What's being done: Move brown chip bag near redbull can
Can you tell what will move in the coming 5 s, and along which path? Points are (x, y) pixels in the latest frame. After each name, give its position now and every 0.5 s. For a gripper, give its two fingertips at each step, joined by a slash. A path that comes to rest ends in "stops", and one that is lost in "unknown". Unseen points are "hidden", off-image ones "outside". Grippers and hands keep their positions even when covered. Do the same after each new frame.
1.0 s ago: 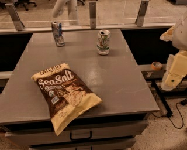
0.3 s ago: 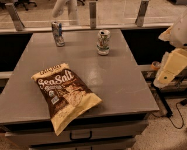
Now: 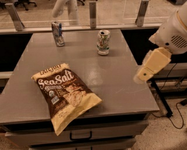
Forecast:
brown chip bag: (65, 95) (65, 95) (65, 95) (65, 95) (65, 95) (65, 95) (65, 95) (65, 93) (64, 91) (64, 88) (63, 87)
robot gripper: (138, 81)/(150, 39) (112, 78)/(130, 40) (98, 78)/(121, 42) (88, 83)/(114, 47) (73, 93)/(101, 59) (59, 104)/(87, 70) (56, 111)/(83, 80) (60, 108)/(79, 85) (63, 105)/(75, 91) (66, 99)/(70, 94) (66, 96)/(70, 92)

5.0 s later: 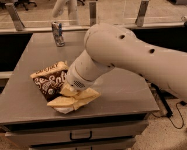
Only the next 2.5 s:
brown chip bag: (63, 87) (69, 71) (72, 54) (73, 48) (73, 51) (74, 54)
robot gripper: (66, 96)/(70, 92) (70, 75)/(73, 71) (72, 58)/(75, 54) (72, 52)/(77, 47) (70, 55)/(79, 47) (68, 59)/(81, 46)

